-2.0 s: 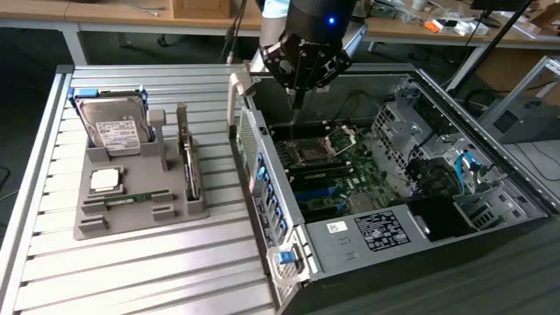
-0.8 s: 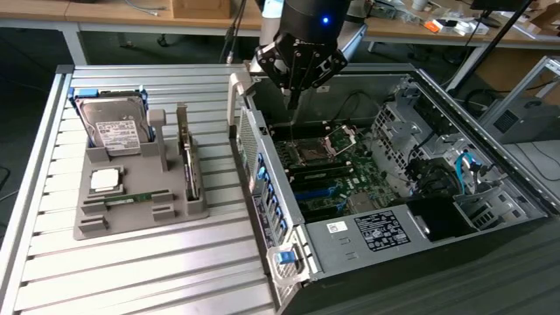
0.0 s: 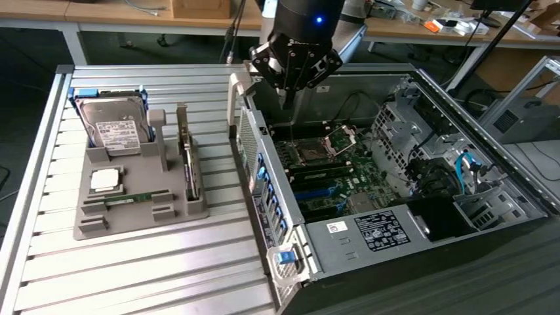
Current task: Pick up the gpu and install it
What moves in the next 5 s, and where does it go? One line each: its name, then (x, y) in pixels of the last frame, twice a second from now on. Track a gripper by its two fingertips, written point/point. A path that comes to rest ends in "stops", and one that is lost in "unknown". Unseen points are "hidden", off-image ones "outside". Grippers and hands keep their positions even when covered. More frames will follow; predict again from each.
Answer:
gripper: (285, 105)/(285, 105) (285, 105)/(285, 105) (284, 105)/(284, 105) (283, 105)/(282, 105) (281, 105)/(281, 105) (280, 105)/(280, 105) (278, 105)/(278, 105) (277, 105)/(277, 105) stops

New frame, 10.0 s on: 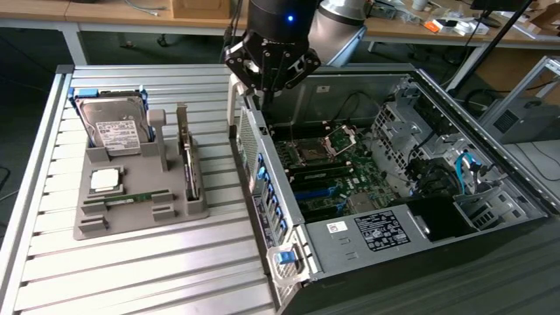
gripper: (265, 106)/(265, 106) (264, 106)/(263, 106) (262, 106)/(262, 106) (261, 106)/(261, 106) (260, 106)/(259, 106) (259, 106)/(258, 106) (253, 107)/(253, 107) (245, 107)/(245, 107) (240, 107)/(240, 107) stops

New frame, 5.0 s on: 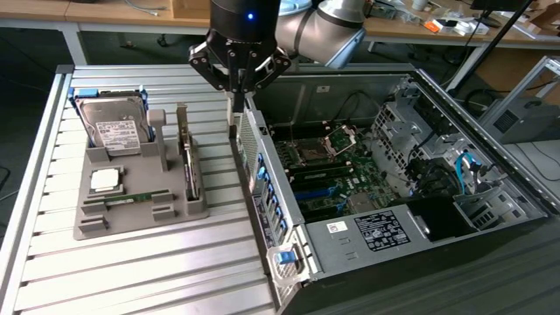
gripper: (237, 107)/(237, 107) (236, 108)/(236, 108) (235, 108)/(234, 108) (234, 108)/(233, 108) (232, 108)/(231, 108) (230, 108)/(230, 108) (228, 108)/(228, 108) (226, 108)/(226, 108) (224, 108)/(223, 108) stops

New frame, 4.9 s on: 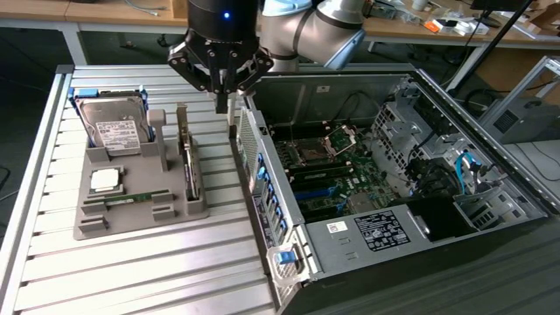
gripper: (221, 108)/(221, 108) (220, 109)/(220, 109) (219, 109)/(219, 109) (218, 109)/(217, 109) (214, 109)/(214, 109) (209, 109)/(208, 109) (205, 109)/(204, 109) (202, 110)/(202, 110) (198, 110)/(198, 110) (194, 110)/(194, 110) (191, 110)/(191, 110)

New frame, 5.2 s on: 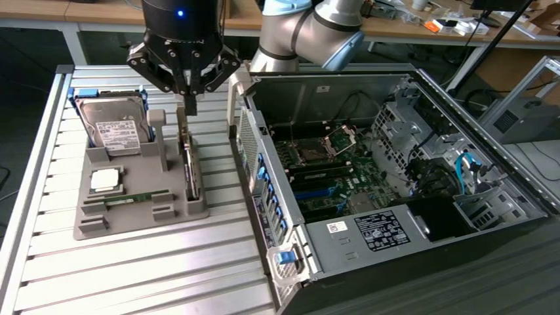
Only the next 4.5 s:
gripper: (191, 110)/(190, 110) (191, 110)/(190, 110) (191, 110)/(190, 110) (196, 110)/(186, 111) (205, 109)/(176, 110) stops

